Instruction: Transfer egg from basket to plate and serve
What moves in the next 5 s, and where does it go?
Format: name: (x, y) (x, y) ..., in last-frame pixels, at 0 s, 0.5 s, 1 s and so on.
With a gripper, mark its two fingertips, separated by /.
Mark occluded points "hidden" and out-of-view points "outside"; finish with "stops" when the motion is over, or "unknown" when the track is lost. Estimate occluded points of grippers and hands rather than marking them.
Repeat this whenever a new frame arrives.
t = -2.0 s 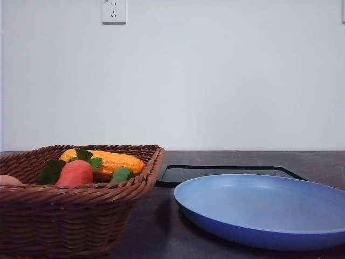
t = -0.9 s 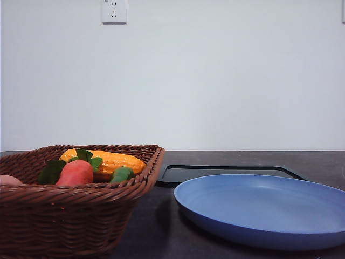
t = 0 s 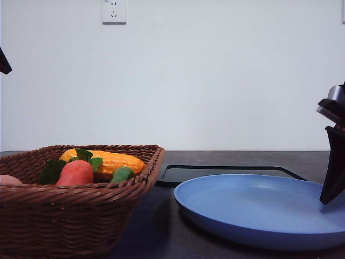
brown egg: (5, 187) (5, 187) (5, 187) (5, 187) (5, 187) hidden hidden (72, 114) (202, 42) (254, 84) (258, 99)
blue plate: (267, 212) (266, 210) (272, 162) (289, 122) (292, 121) (292, 121) (291, 121) (283, 122) (263, 127) (259, 128) (259, 127)
robot's left gripper: outside/(9, 74) outside/(10, 73) (16, 88)/(36, 65) (13, 129)/(36, 126) (7, 181)/(29, 185) outside/(16, 217) outside (83, 116)/(91, 116) (220, 39)/(230, 32) (262, 106)/(276, 102) (265, 112)/(279, 108)
robot's right gripper: (321, 200)/(334, 208) (326, 204)/(326, 204) (329, 143)/(329, 143) outside outside outside outside outside (320, 119)/(320, 119) (318, 123)/(318, 123) (317, 121)/(317, 121)

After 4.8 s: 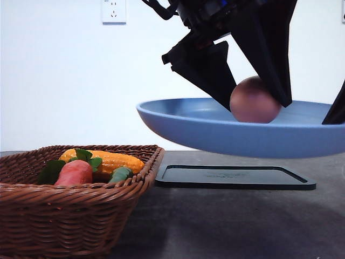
brown egg: (256, 101) (261, 97) (261, 98) (262, 98) (250, 108) (229, 122) (216, 144) (209, 162) (207, 162) (205, 162) (203, 161)
blue plate: (259, 128) (259, 127) (260, 125) (260, 123) (254, 125) (244, 130) (237, 150) (235, 168) stops
robot's left gripper: (263, 114)/(276, 110) (267, 110)/(284, 105) (262, 114)/(291, 106) (257, 115)/(296, 105) (195, 6)/outside outside outside outside outside outside (37, 56)/(37, 56)
robot's right gripper: (317, 122)/(317, 122) (317, 121)/(317, 121) (316, 119)/(316, 119) (316, 119)/(316, 119) (318, 143)/(318, 143) (292, 132)/(292, 132) (269, 154)/(269, 154) (271, 166)/(282, 174) (271, 137)/(280, 143) (290, 67)/(290, 67) (266, 40)/(266, 40)

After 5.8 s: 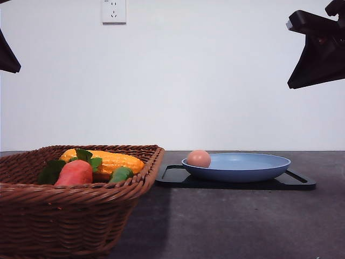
robot's left gripper: (22, 69)/(22, 69) outside outside outside stops
robot's right gripper: (284, 81)/(284, 81) (285, 81)/(285, 81) (285, 81)/(285, 81) (285, 81)/(285, 81) (285, 81)/(285, 81) (312, 44)/(312, 44) outside outside stops

